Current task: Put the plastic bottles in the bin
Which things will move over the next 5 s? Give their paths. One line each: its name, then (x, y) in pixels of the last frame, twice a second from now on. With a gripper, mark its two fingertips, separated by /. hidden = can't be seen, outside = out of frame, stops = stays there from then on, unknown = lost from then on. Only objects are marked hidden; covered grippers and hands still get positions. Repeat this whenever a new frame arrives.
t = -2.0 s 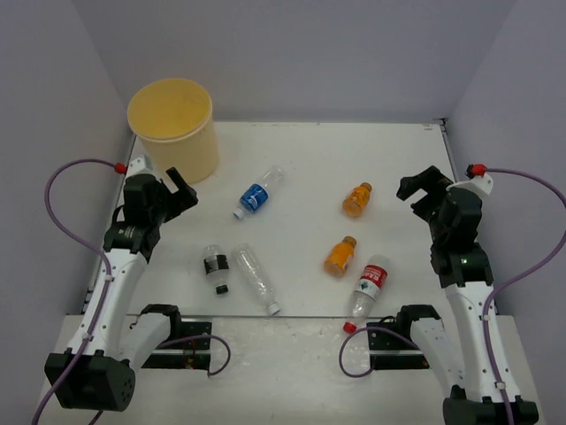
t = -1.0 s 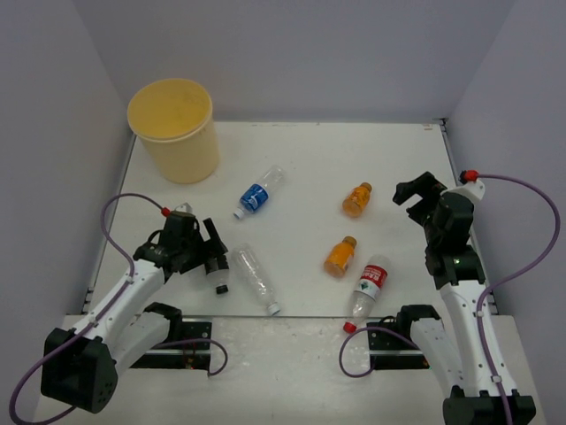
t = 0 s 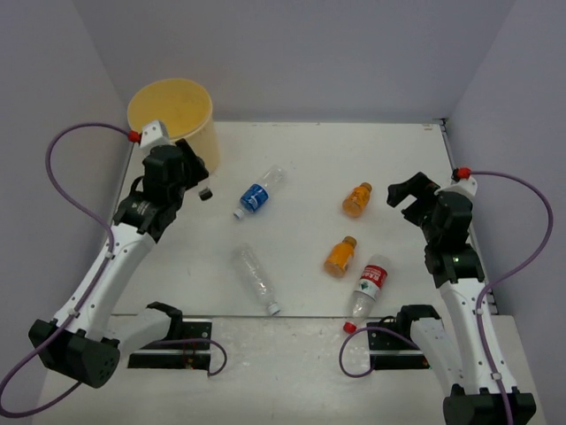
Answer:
small black-label bottle: (195, 174) (168, 96) (173, 105) (177, 114) hidden hidden hidden hidden hidden hidden hidden
blue-label bottle: (259, 192) (259, 192) (259, 192) (259, 192) (259, 192) (259, 192) (260, 189) (262, 158) (171, 64) (174, 105) (182, 130)
robot's left gripper: (183, 171)/(201, 162) (154, 94)/(171, 83) (147, 91)/(175, 73) (176, 85)/(209, 81) (255, 140)/(273, 163) (259, 178)/(275, 195) (259, 192)/(271, 203) (260, 162)/(268, 168) (178, 63)/(194, 62) (143, 95)/(174, 86) (140, 88)/(173, 77)
robot's right gripper: (392, 186)/(417, 202) (382, 188)/(407, 201) stops

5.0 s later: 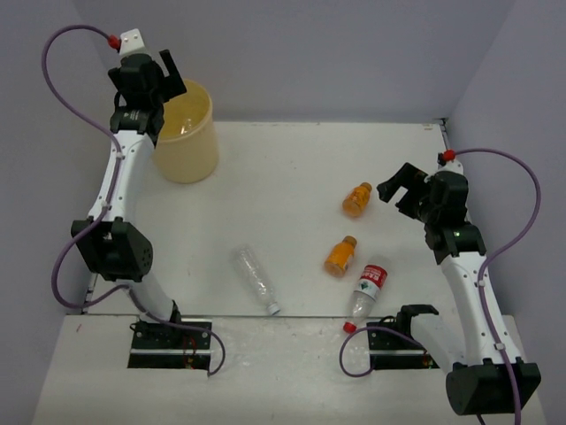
clear unlabelled bottle: (256, 279) (256, 279) (256, 281) (255, 278) (248, 218) (234, 162) hidden (187, 119) stops
orange juice bottle: (341, 256) (341, 256) (341, 256) (341, 256) (341, 256) (341, 256) (341, 256) (341, 256) (341, 256) (336, 253) (302, 236)
robot's left gripper: (142, 90)/(174, 78) (220, 210)/(250, 205) (233, 271)/(263, 268) (246, 270)/(263, 268) (246, 219)/(263, 216) (200, 94)/(220, 89) (139, 75)/(156, 65) (136, 82)/(167, 67) (154, 89)/(187, 77) (228, 175)/(253, 173) (285, 208)/(302, 213)
robot's right gripper: (380, 186)/(407, 200) (368, 191)/(395, 203) (367, 192)/(394, 204) (353, 202)/(382, 211) (344, 223)/(374, 227) (340, 225)/(368, 229) (339, 230)/(367, 235) (329, 250)/(358, 255) (328, 254)/(356, 263) (324, 254)/(342, 259) (296, 241)/(308, 234)

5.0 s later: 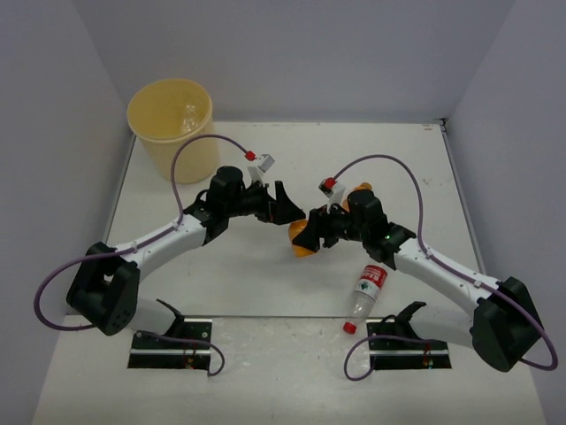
orange juice bottle: (300, 235) (296, 229) (290, 201) (211, 115) (172, 127) (172, 133) hidden hidden hidden hidden hidden
orange juice bottle: (356, 200) (356, 200) (356, 200) hidden (356, 200) (356, 200) (356, 200) (359, 201) (321, 192) (278, 203) (271, 203)
robot's left gripper: (287, 209)/(304, 214) (301, 210)/(308, 212) (290, 180)/(300, 181) (172, 59)/(187, 53) (136, 95)/(167, 82) (167, 109)/(202, 100) (203, 178)/(233, 177) (208, 182)/(237, 180) (240, 178)/(263, 180) (265, 182)/(285, 187) (275, 178)/(283, 180)
robot's right gripper: (294, 240)/(307, 232) (291, 236)/(302, 227) (291, 229)/(310, 217) (325, 207)/(352, 209) (347, 206)/(374, 217) (352, 191)/(377, 207) (349, 193)/(374, 207) (353, 202)/(367, 209) (312, 202)/(324, 197) (278, 214)/(287, 204) (275, 216)/(284, 205)

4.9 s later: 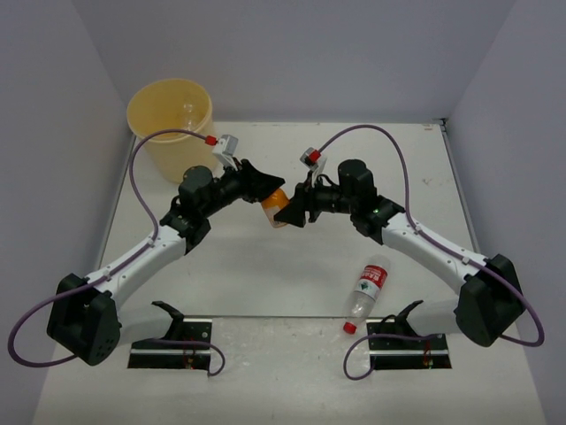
orange juice bottle: (272, 204) (257, 193) (183, 108) (171, 120) (171, 131) hidden (173, 138) hidden hidden hidden hidden
red-label bottle: (367, 291) (367, 291) (367, 291) (367, 291) (366, 291) (358, 284) (325, 252) (309, 237) (302, 230) (299, 222) (265, 153)
robot's left gripper: (275, 178)/(283, 180) (259, 173)/(269, 174) (160, 84)/(174, 78) (148, 102)/(160, 96) (147, 102)/(176, 88) (172, 99)/(199, 92) (257, 163)/(276, 167) (283, 187)/(298, 197) (289, 194)/(300, 205) (293, 195)/(299, 201) (255, 136)/(268, 138)
robot's right gripper: (275, 215)/(283, 206) (276, 207)/(295, 195) (339, 209)/(367, 218) (366, 262)/(395, 279) (360, 274)/(387, 294) (353, 278)/(371, 289) (322, 249)/(335, 248) (297, 238)/(304, 228) (293, 229)/(299, 220) (288, 231)/(301, 214) (306, 213)/(330, 204)

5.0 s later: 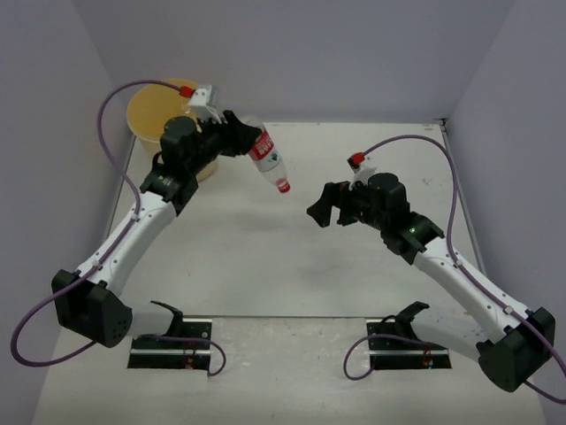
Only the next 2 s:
red-label bottle: (265, 153) (201, 124) (160, 111) (166, 129) (169, 131)
robot's left gripper: (245, 127)/(259, 129) (150, 81)/(169, 73) (134, 103)/(163, 88) (131, 101)/(163, 85) (134, 193)/(163, 173)
robot's right gripper: (310, 208)/(336, 202) (371, 177)/(401, 192) (377, 171)/(407, 187) (376, 171)/(405, 186) (379, 176)/(408, 191)

